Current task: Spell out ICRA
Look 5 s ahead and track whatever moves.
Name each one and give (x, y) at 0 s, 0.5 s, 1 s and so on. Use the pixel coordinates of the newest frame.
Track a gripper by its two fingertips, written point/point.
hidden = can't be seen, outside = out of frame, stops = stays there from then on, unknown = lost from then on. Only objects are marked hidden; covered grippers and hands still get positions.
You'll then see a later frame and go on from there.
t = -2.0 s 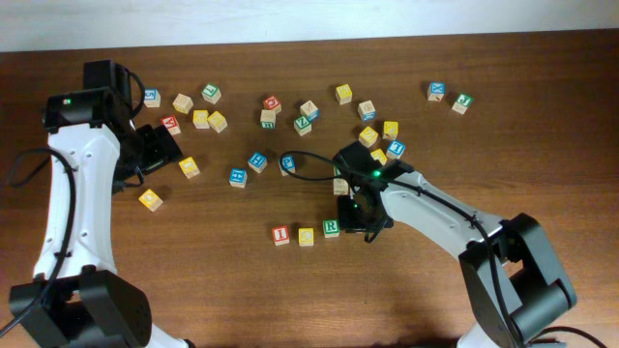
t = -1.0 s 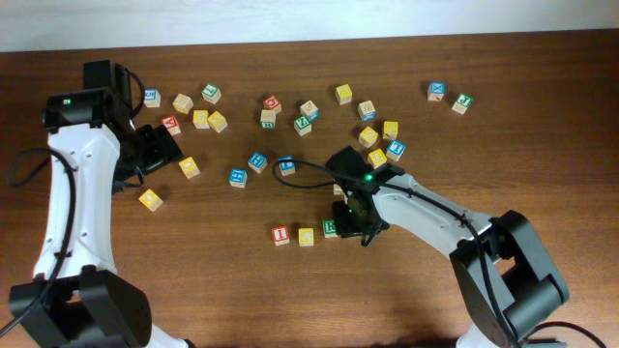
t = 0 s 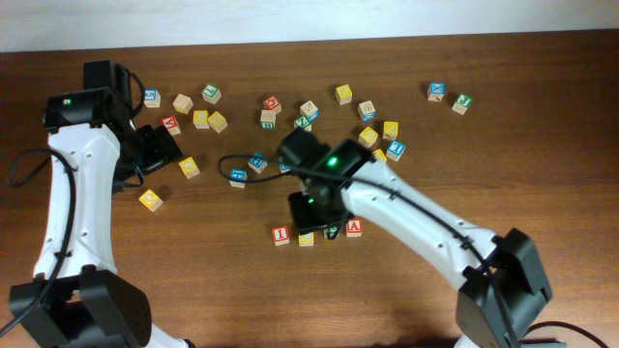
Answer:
robot's right gripper: (302, 226)/(321, 222) (296, 238)/(315, 235) (299, 239)/(311, 237) (300, 234)/(309, 233) (301, 231)/(314, 230) (297, 223)/(310, 221) (272, 232)/(287, 228) (272, 239)/(284, 236) (279, 233)/(289, 231) (274, 227)/(288, 224) (401, 148)/(447, 153)

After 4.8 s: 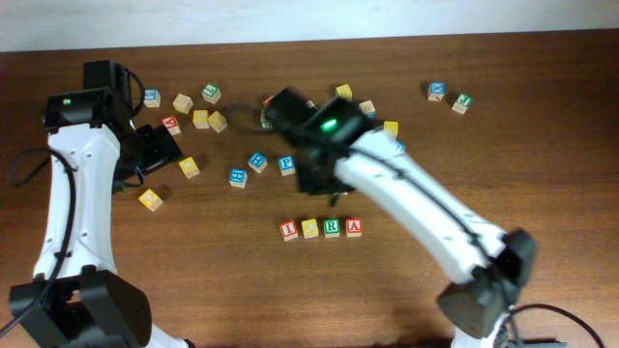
red letter I block: (288, 230) (288, 230) (288, 230) (288, 230) (289, 230) (296, 229) (301, 229) stops
robot's left gripper: (125, 186)/(172, 161) (125, 186)/(172, 161) (189, 180)/(234, 160) (235, 225)/(235, 225) (275, 236)/(275, 236) (285, 232)/(285, 232) (294, 232)/(294, 232) (267, 226)/(267, 226) (239, 222)/(239, 222) stops
robot's right gripper: (322, 184)/(338, 182) (407, 170)/(461, 178) (422, 162)/(469, 180) (432, 204)/(432, 204) (380, 224)/(380, 225) (363, 225)/(363, 225) (357, 225)/(357, 225) (376, 249)/(376, 249) (356, 248)/(356, 248) (356, 248)/(356, 248) (350, 246)/(350, 246)

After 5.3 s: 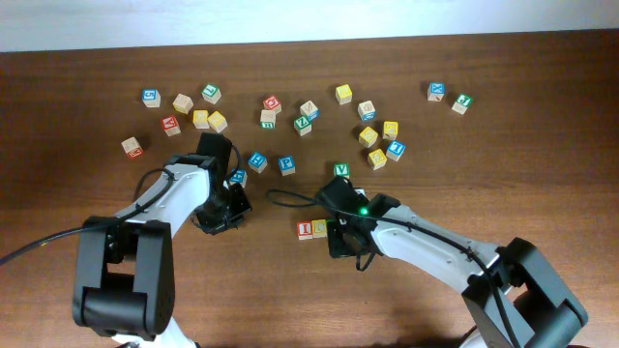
robot's left gripper: (238, 226)/(239, 225) (238, 225)/(239, 225) (237, 226)/(239, 224) (238, 226)/(240, 224) (238, 226)/(240, 224) (238, 225)/(240, 224) (238, 225)/(240, 224) (241, 228)/(241, 228) (291, 231)/(291, 231) (295, 228)/(296, 227) (283, 229)/(291, 227)
robot's right gripper: (347, 244)/(347, 244) (345, 243)/(345, 243) (340, 250)/(340, 250) (335, 246)/(335, 246) (334, 245)/(334, 245) (333, 244)/(333, 244) (349, 248)/(349, 248) (368, 251)/(368, 251) (371, 226)/(371, 226) (358, 226)/(359, 226) (366, 229)/(371, 230)

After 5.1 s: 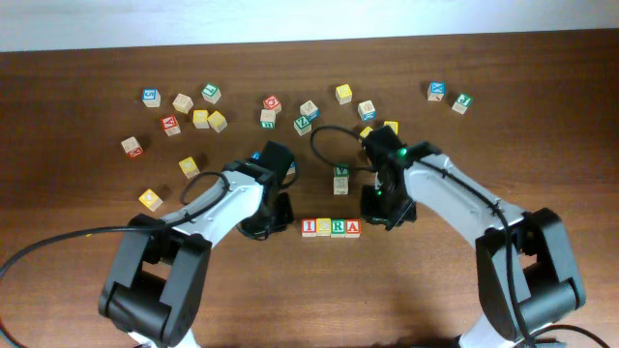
robot's left gripper: (274, 230)/(281, 228) (226, 195)/(273, 180) stops
robot's right gripper: (373, 224)/(380, 224) (466, 287)/(525, 291) (491, 331)/(547, 328) (490, 293)/(555, 293) (432, 234)/(485, 222) (420, 214)/(470, 202) (423, 214)/(472, 204) (423, 214)/(472, 204) (426, 213)/(476, 205) stops

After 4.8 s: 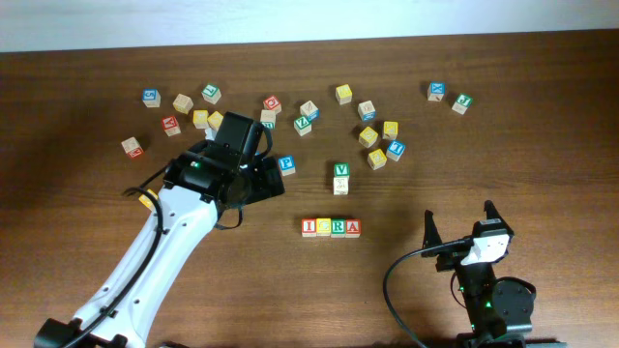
robot's left gripper: (225, 195)/(273, 180) (225, 195)/(273, 180) (225, 195)/(273, 181) (205, 201)/(257, 198) (176, 238)/(227, 231) (172, 239)/(223, 233) (179, 225)/(227, 224) (174, 212)/(224, 214) (159, 207)/(214, 210) (155, 222)/(208, 218) (148, 224)/(201, 218)

